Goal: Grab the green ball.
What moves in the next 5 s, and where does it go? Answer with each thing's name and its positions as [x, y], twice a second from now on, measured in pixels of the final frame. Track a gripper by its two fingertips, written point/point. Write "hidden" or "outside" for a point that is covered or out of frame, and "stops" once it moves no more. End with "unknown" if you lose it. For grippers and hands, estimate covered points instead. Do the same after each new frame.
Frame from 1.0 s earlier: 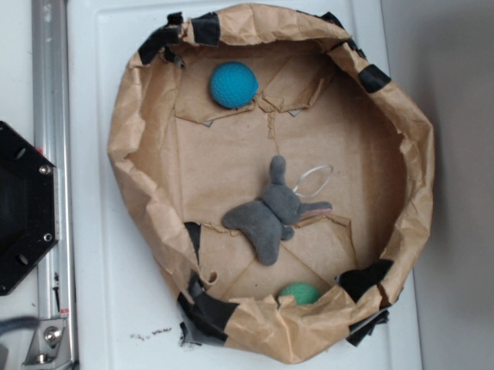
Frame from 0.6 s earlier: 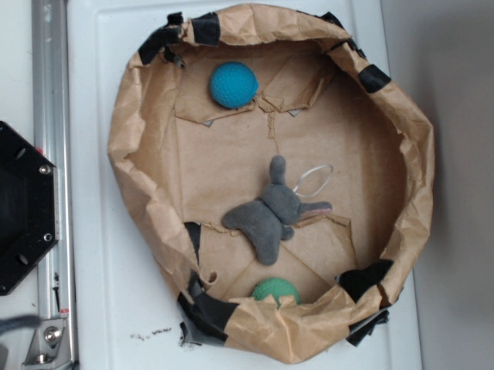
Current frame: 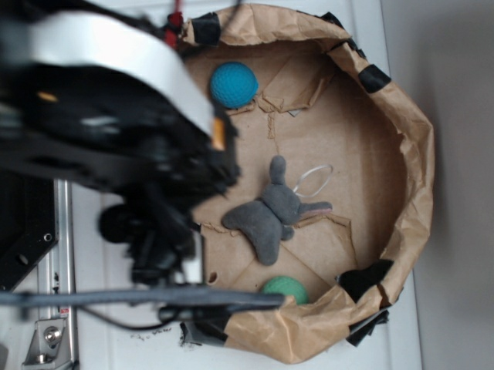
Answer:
green ball: [286, 298] [286, 298] hidden hidden [287, 301] [268, 294] [249, 282] [270, 292] [290, 302] [284, 291] [284, 295]
black robot gripper: [189, 193]/[193, 248] [218, 218]/[230, 269] [235, 247]/[266, 285] [244, 265]/[289, 290] [260, 298]/[306, 306] [251, 270]/[273, 275] [249, 197]/[255, 198] [262, 178]/[273, 184] [276, 160]/[292, 170] [249, 219]/[296, 237] [254, 273]/[304, 285]

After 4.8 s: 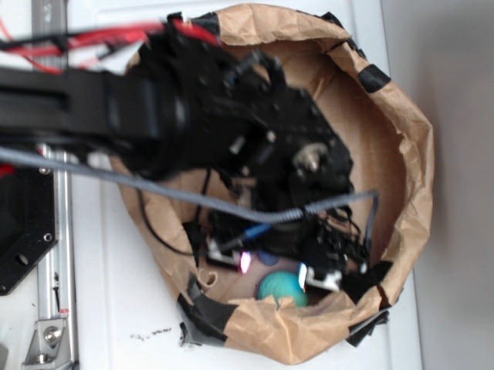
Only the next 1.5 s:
green ball: [283, 294] [286, 296] [286, 296] [283, 253]
black robot gripper: [245, 262]/[303, 276] [267, 290]/[305, 299] [273, 295]/[302, 301] [269, 242]/[296, 252]

